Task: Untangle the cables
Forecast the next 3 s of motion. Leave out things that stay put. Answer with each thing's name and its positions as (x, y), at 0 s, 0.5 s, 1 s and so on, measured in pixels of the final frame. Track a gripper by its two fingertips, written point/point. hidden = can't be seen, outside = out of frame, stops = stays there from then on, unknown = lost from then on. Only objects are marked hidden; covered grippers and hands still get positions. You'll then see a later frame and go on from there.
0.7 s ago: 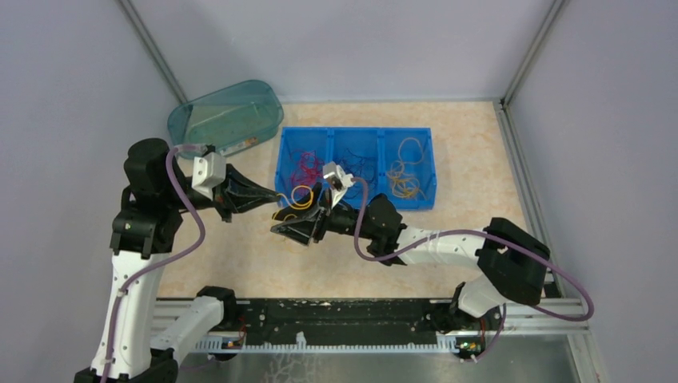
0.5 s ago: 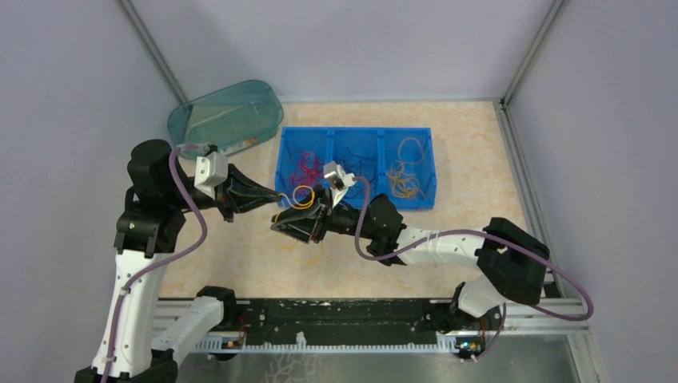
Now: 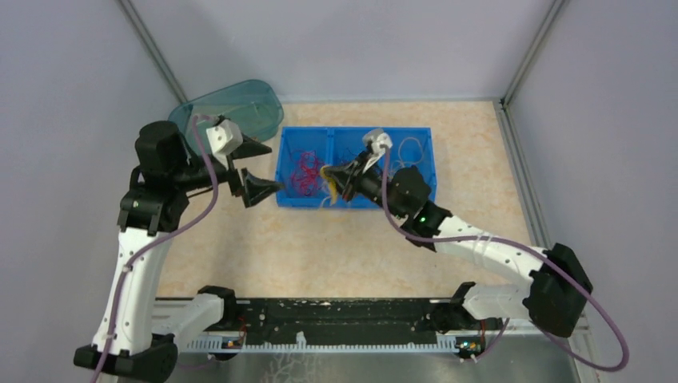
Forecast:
yellow cable: (329, 186) (390, 161) (398, 179) stops
robot's left gripper: (272, 151)/(285, 183) (258, 146)/(280, 166) (249, 145)/(273, 162) (230, 159)/(256, 171) (238, 192)/(262, 199) (236, 184)/(260, 190) (242, 185)/(267, 193)
robot's right gripper: (319, 170)/(320, 170) (398, 137)/(399, 137) (404, 138)/(422, 137) (423, 163)/(456, 169) (466, 192)/(494, 209) (461, 187)/(490, 201) (447, 181)/(478, 189)

